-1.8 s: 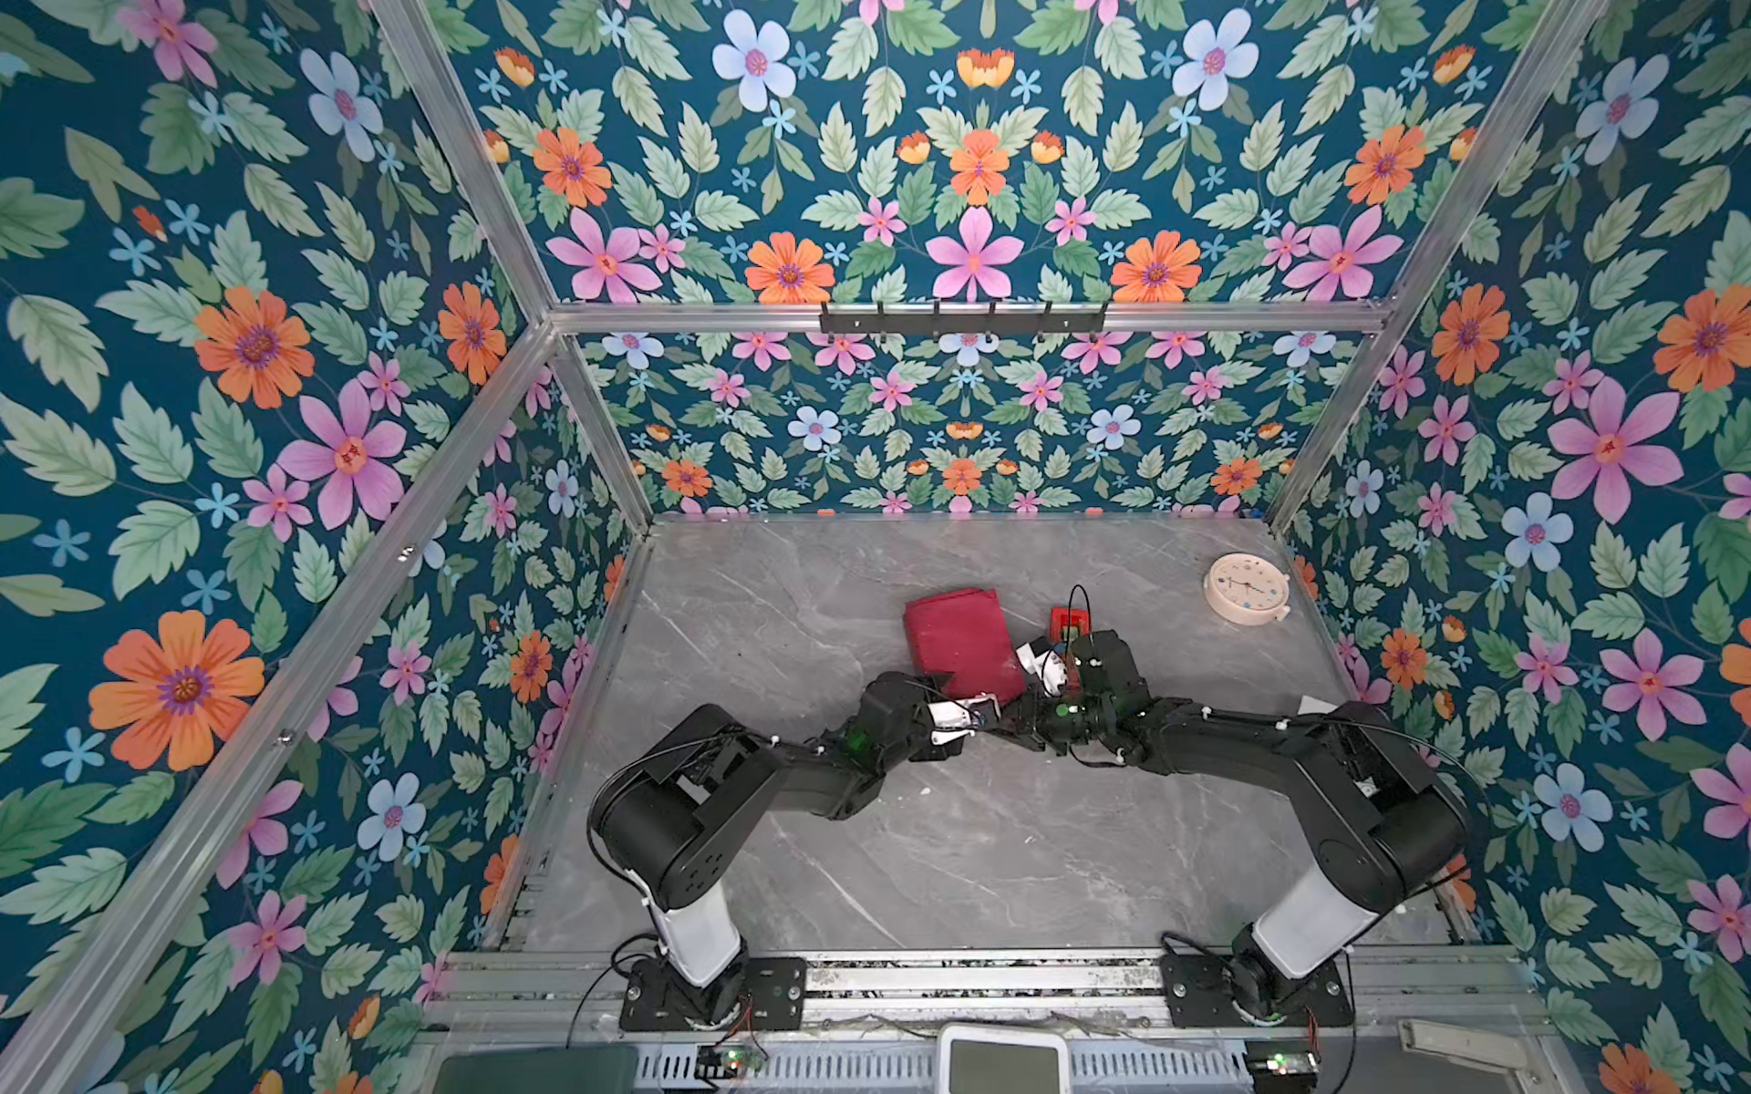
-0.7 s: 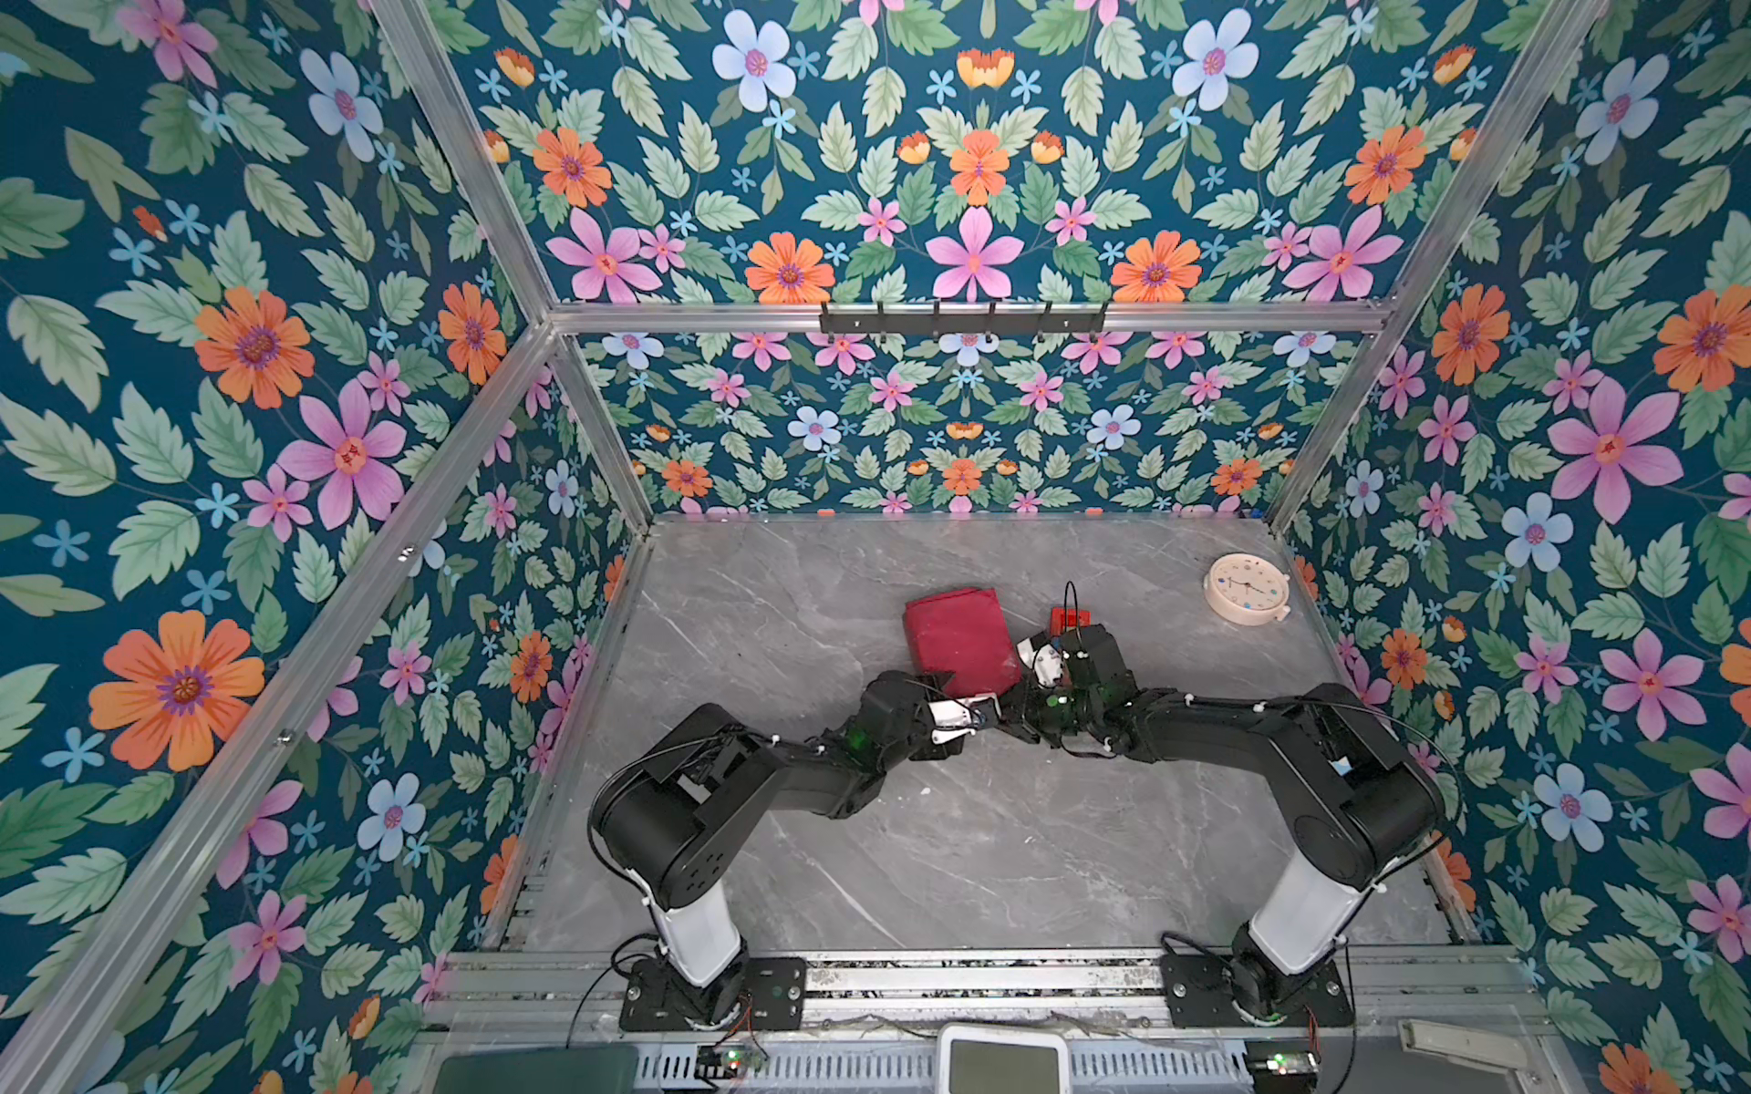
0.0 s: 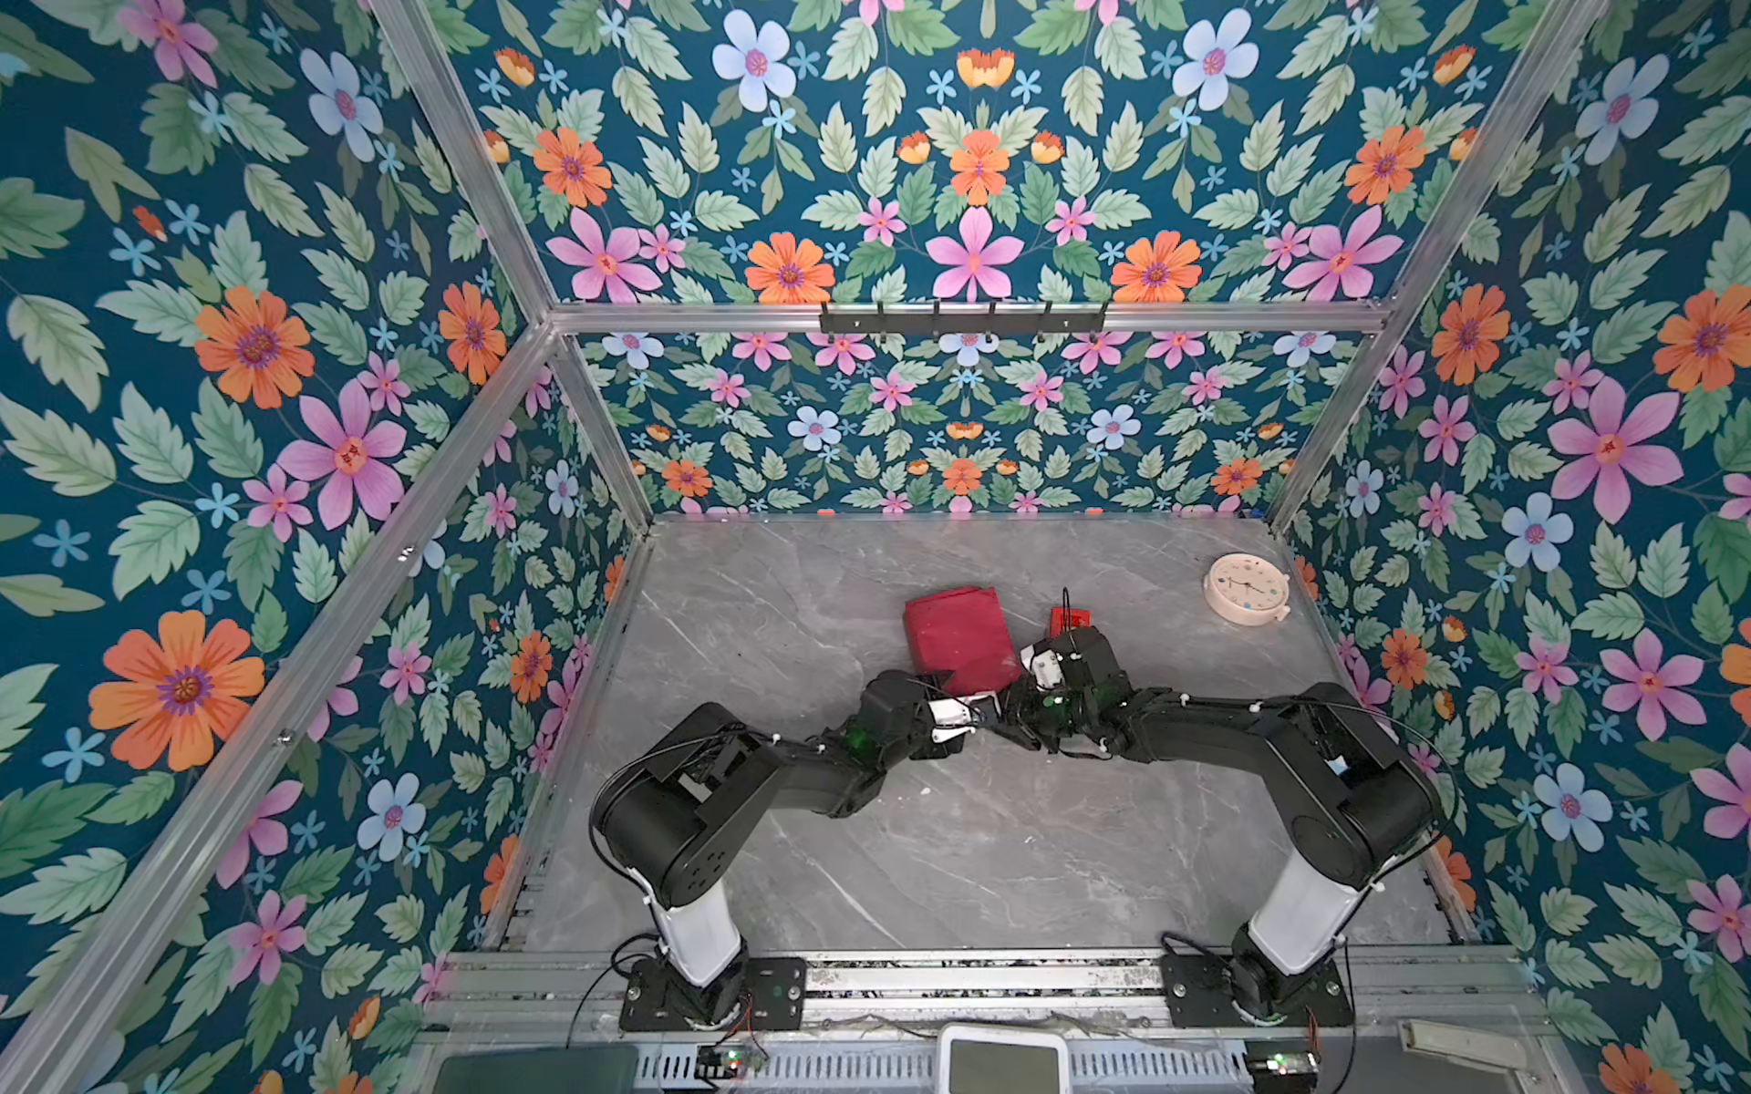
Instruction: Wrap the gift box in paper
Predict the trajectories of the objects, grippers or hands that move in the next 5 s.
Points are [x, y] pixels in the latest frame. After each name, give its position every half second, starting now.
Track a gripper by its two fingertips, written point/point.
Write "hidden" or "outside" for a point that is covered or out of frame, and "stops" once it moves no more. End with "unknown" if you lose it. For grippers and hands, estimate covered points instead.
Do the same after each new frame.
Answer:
robot's left gripper: [950, 674]/[963, 717] [950, 674]/[964, 717] [950, 674]/[964, 717] [951, 674]/[964, 716] [951, 674]/[965, 717] [952, 674]/[965, 716] [952, 674]/[966, 716] [953, 673]/[967, 716] [952, 652]/[979, 710] [890, 647]/[941, 682] [872, 664]/[923, 663]
robot's right gripper: [975, 713]/[985, 723] [976, 716]/[990, 731] [981, 720]/[998, 739] [989, 724]/[1013, 747] [991, 716]/[998, 720] [984, 710]/[987, 711] [989, 723]/[992, 724] [994, 724]/[997, 725] [1008, 714]/[1019, 717] [974, 684]/[983, 686] [998, 663]/[1013, 666]

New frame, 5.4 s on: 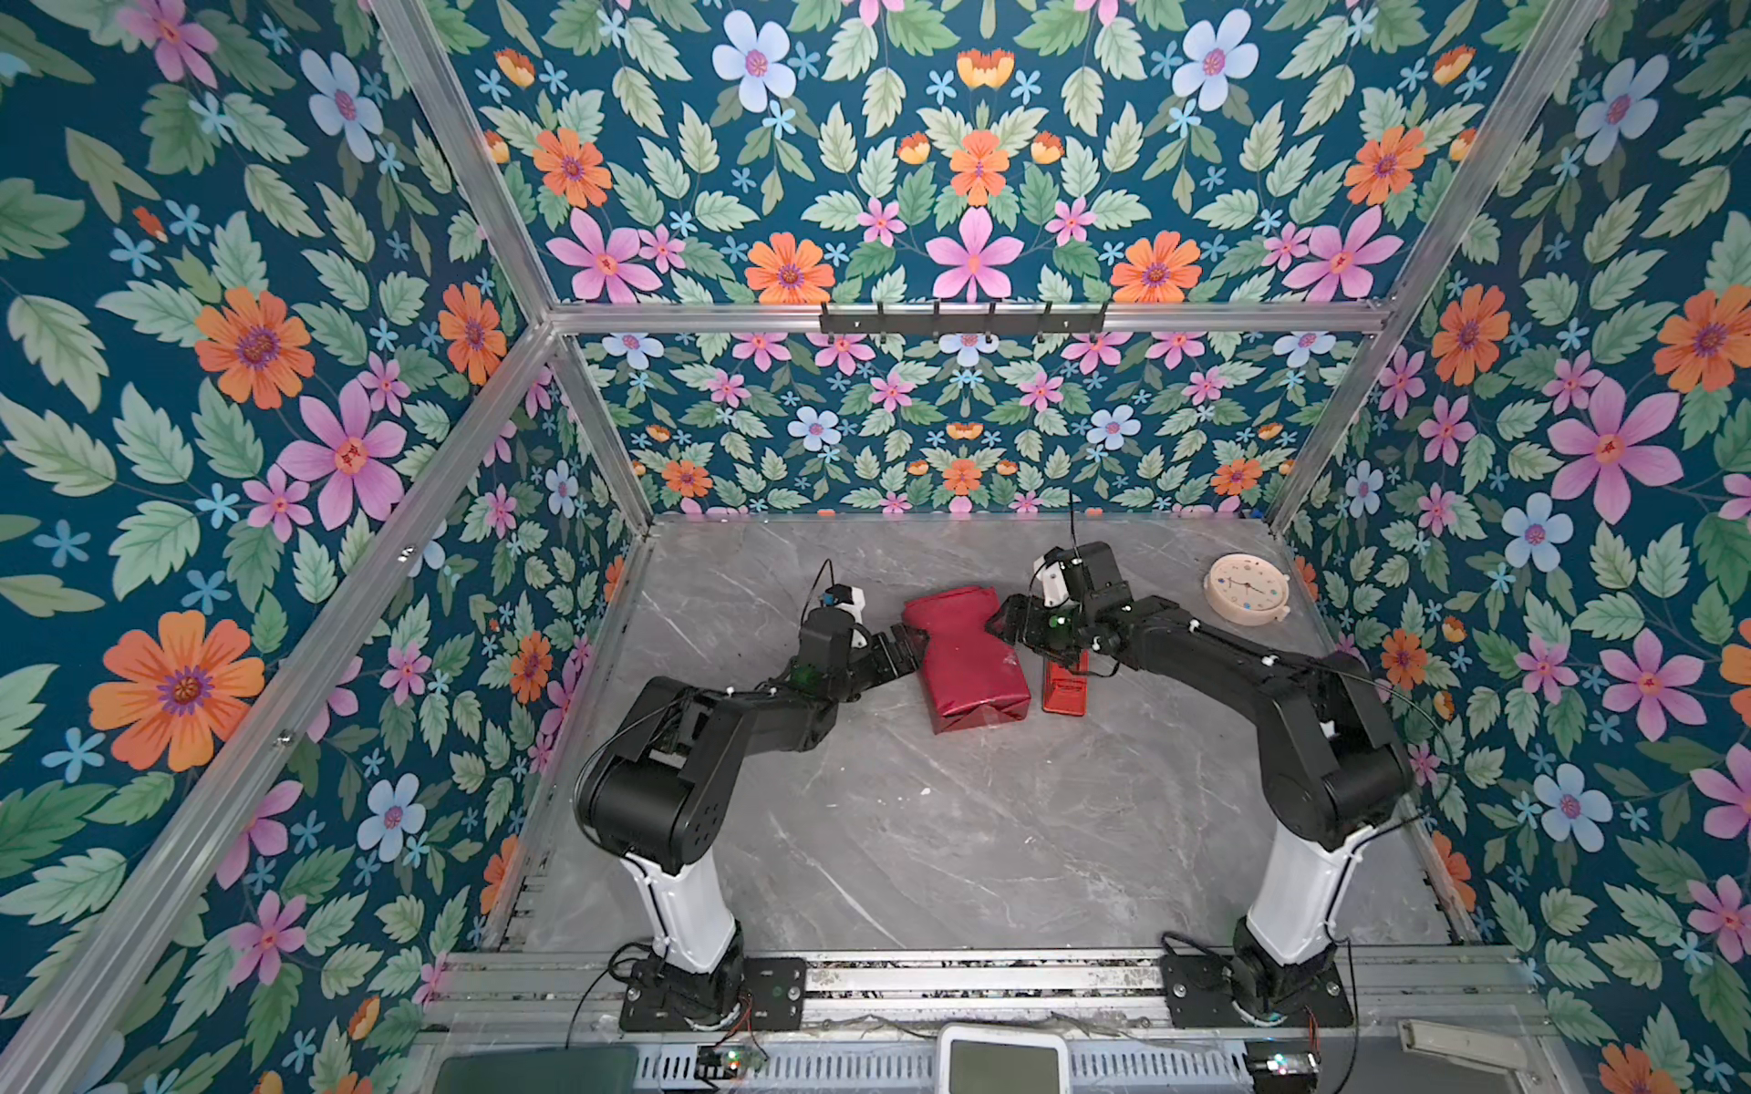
robot's left gripper: [884, 652]/[927, 634] [914, 636]/[946, 615] [918, 614]/[950, 595] [918, 601]/[950, 583] [934, 631]/[968, 617] [925, 649]/[968, 638] [915, 647]/[961, 638] [903, 633]/[947, 627] [906, 621]/[946, 620] [917, 610]/[940, 612] [920, 609]/[940, 611]
robot's right gripper: [989, 624]/[1025, 638] [969, 607]/[997, 625] [972, 607]/[997, 626] [970, 598]/[995, 615] [987, 642]/[1016, 656] [992, 639]/[1024, 648] [1001, 629]/[1038, 635] [1006, 631]/[1039, 636] [1015, 632]/[1036, 633] stops

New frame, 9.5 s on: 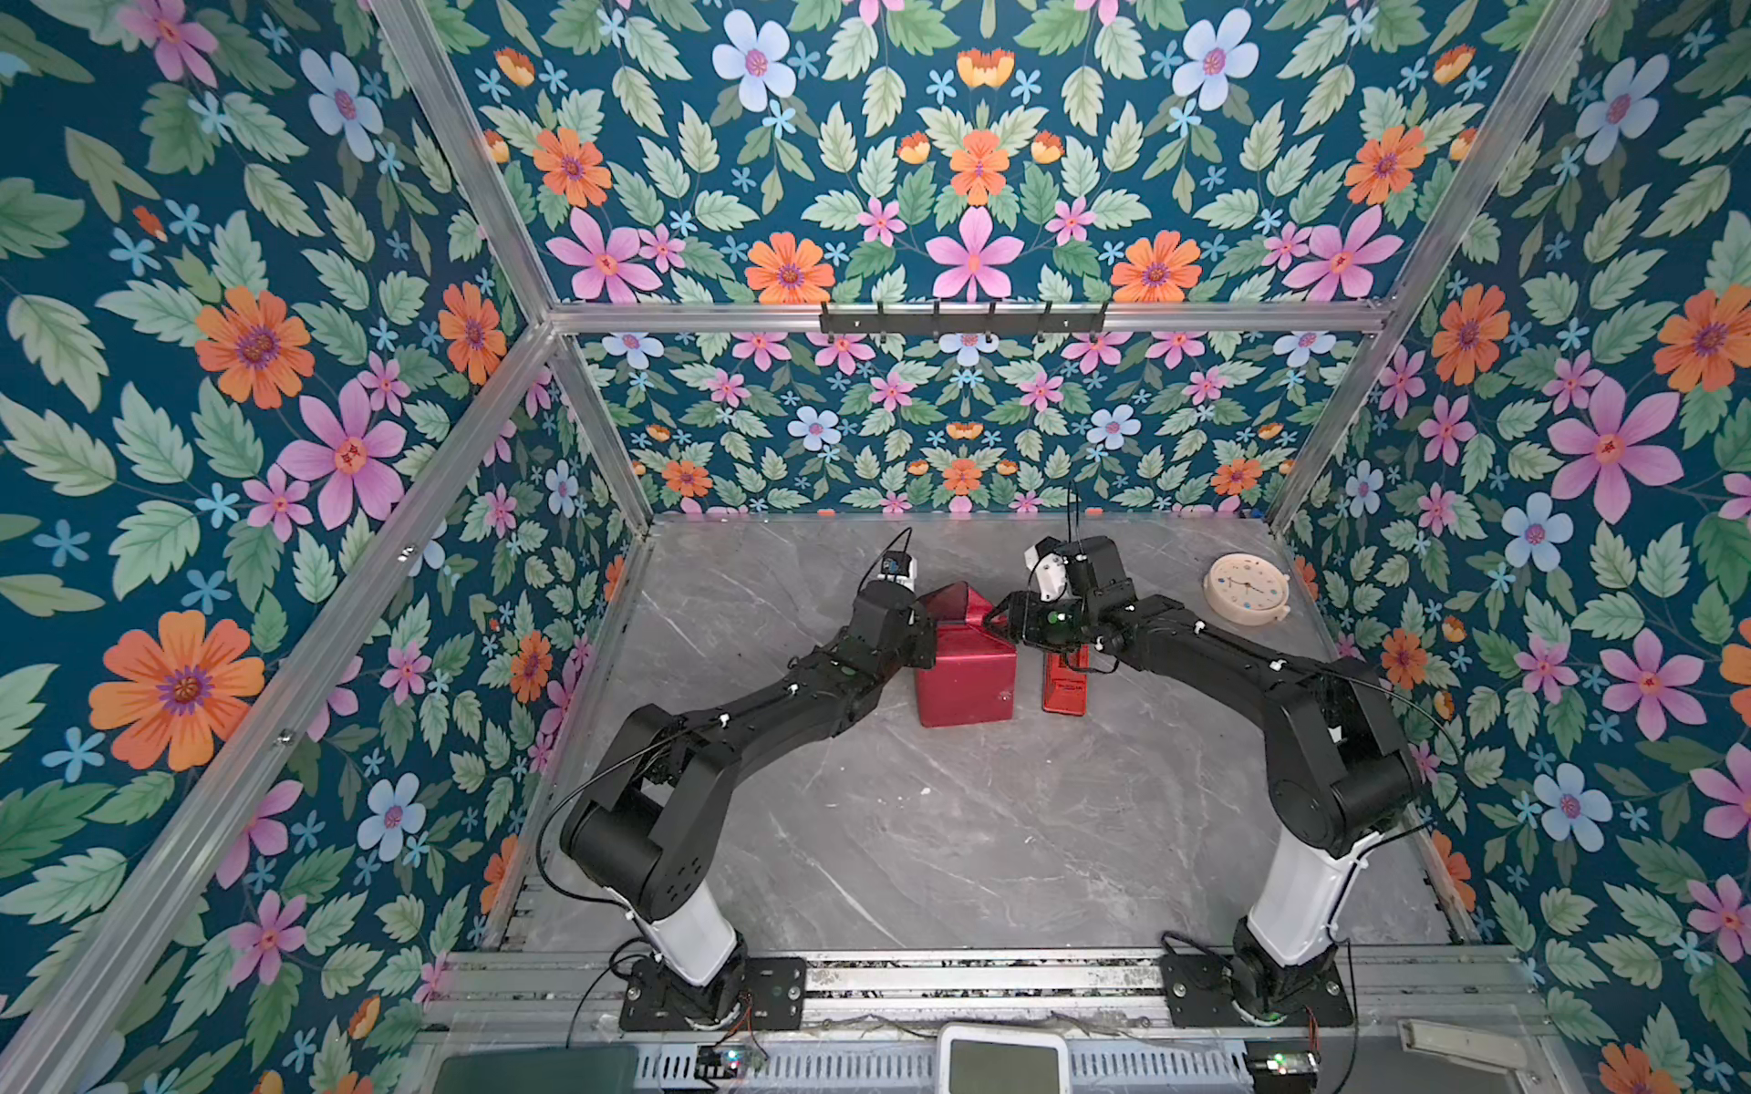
robot's left gripper: [921, 617]/[922, 617] [919, 615]/[931, 616] [881, 612]/[920, 613] [880, 632]/[917, 627] [893, 633]/[931, 629] [902, 629]/[941, 626] [877, 632]/[916, 628] [893, 626]/[933, 624] [895, 623]/[934, 622] [904, 613]/[945, 621] [931, 607]/[956, 619]

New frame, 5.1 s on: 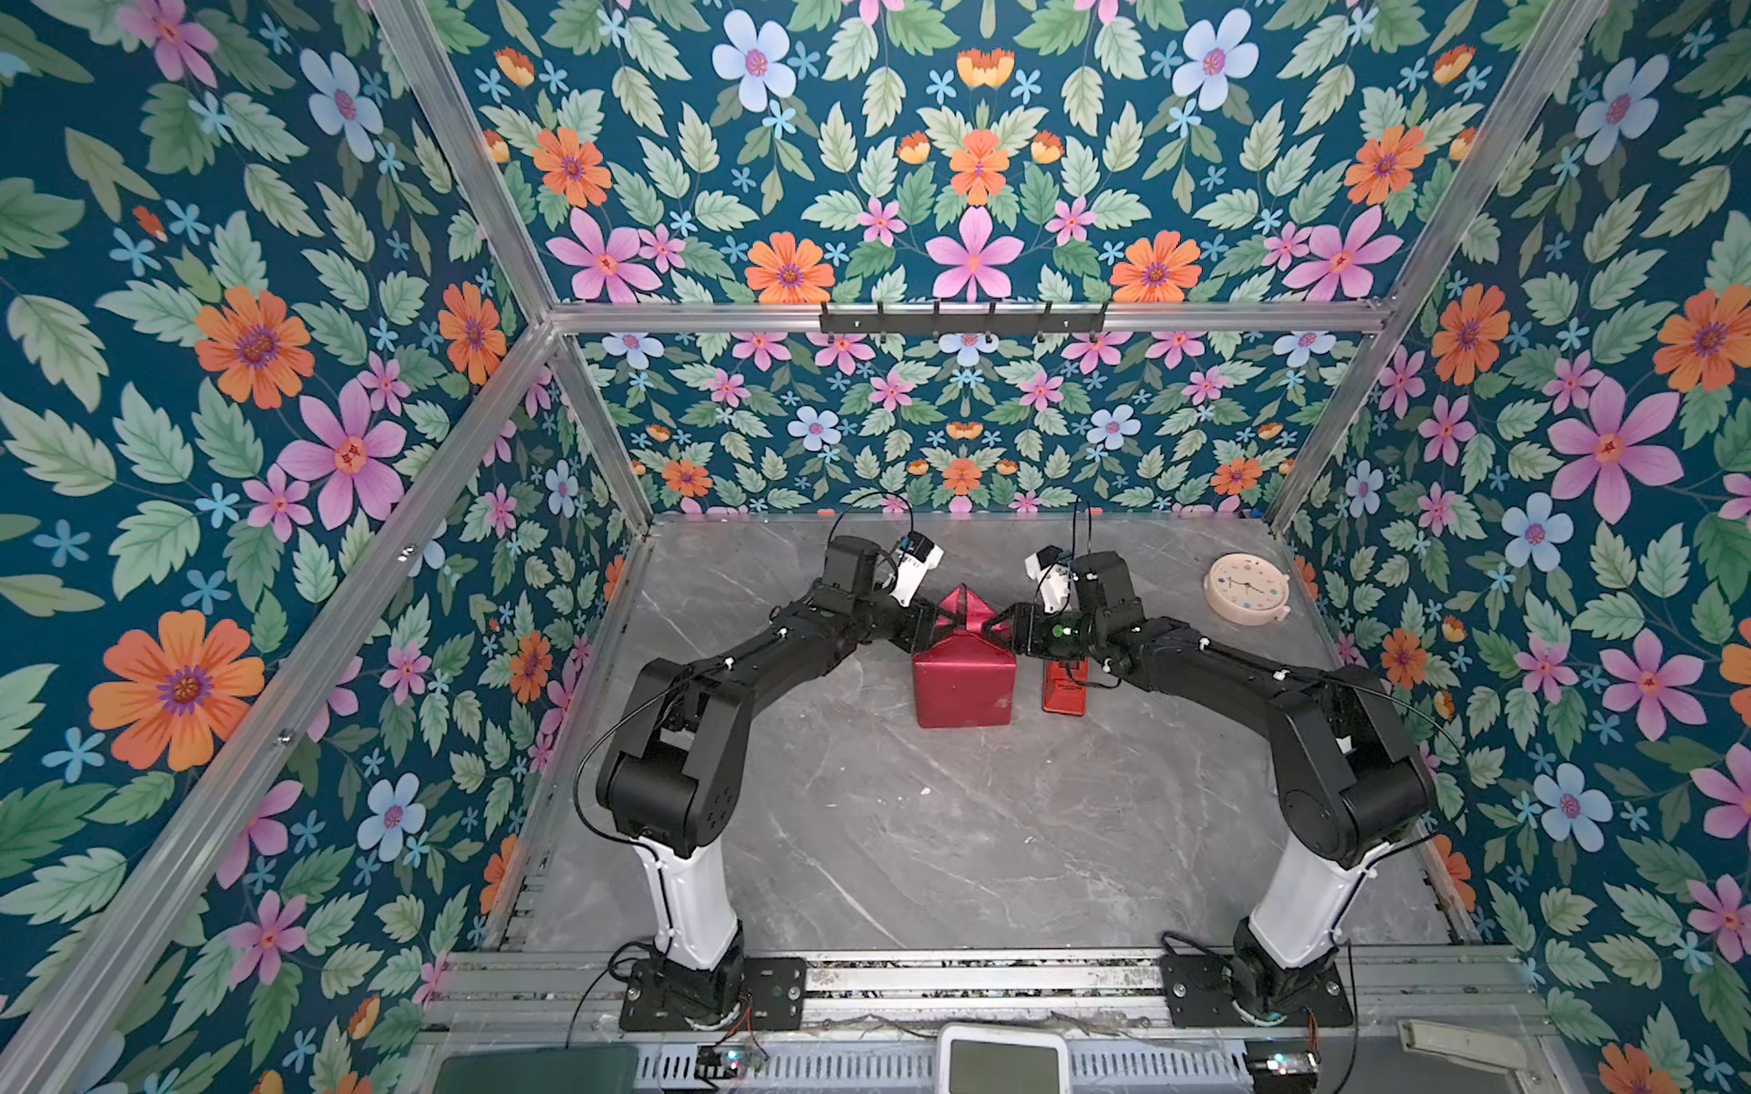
robot's left gripper: [937, 607]/[958, 618] [949, 610]/[961, 619] [912, 601]/[943, 622] [903, 611]/[931, 623] [910, 612]/[937, 626] [911, 612]/[937, 625] [911, 612]/[938, 625] [912, 611]/[941, 625] [925, 589]/[956, 608] [963, 583]/[983, 596] [977, 588]/[984, 592]

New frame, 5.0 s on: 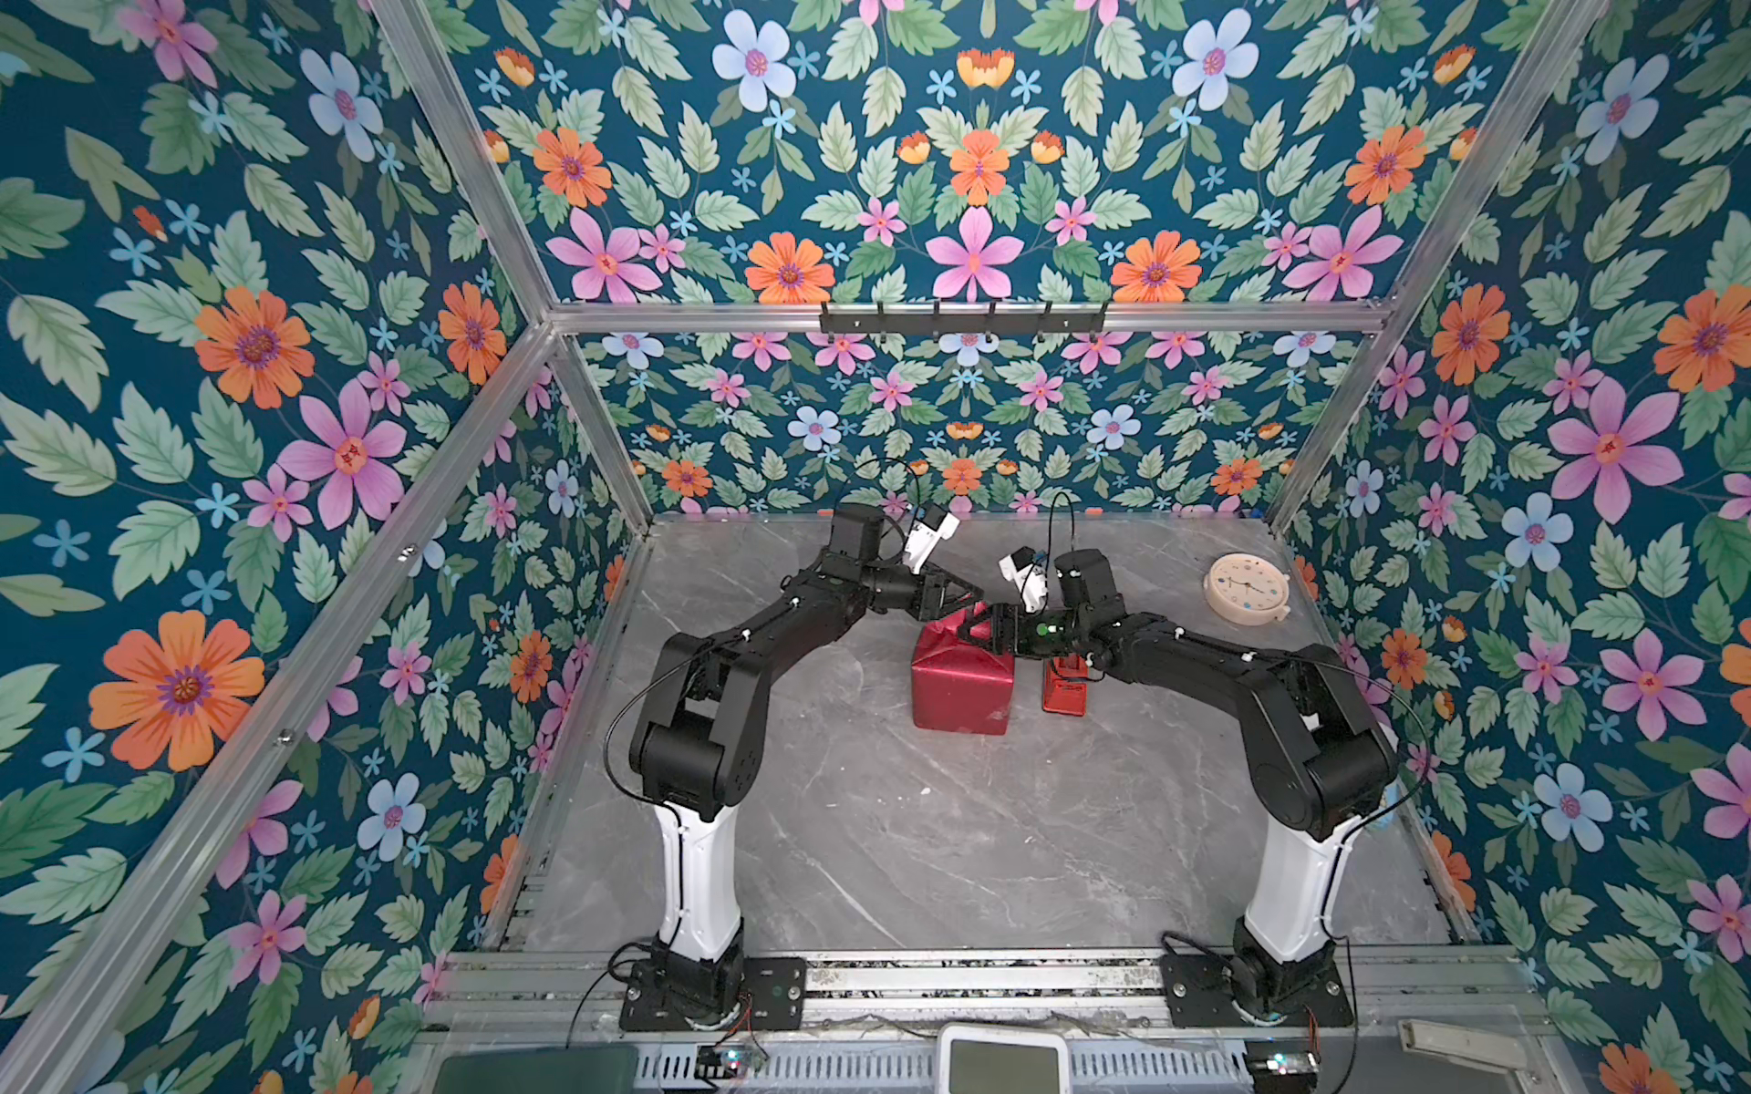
robot's left gripper: [977, 588]/[984, 592] [980, 588]/[980, 588] [976, 588]/[977, 588] [971, 594]/[971, 594] [966, 619]/[967, 619] [964, 629]/[964, 629] [971, 642]/[971, 643] [972, 664]/[976, 667] [967, 667]/[979, 679] [969, 666]/[983, 680] [944, 645]/[974, 665]
robot's right gripper: [960, 631]/[984, 635] [960, 628]/[986, 633] [973, 622]/[996, 630] [984, 640]/[1007, 648] [985, 640]/[1008, 649] [991, 644]/[1014, 654] [995, 656]/[1017, 665] [997, 656]/[1020, 665] [994, 638]/[1023, 650] [975, 647]/[1006, 660] [979, 655]/[1007, 666]

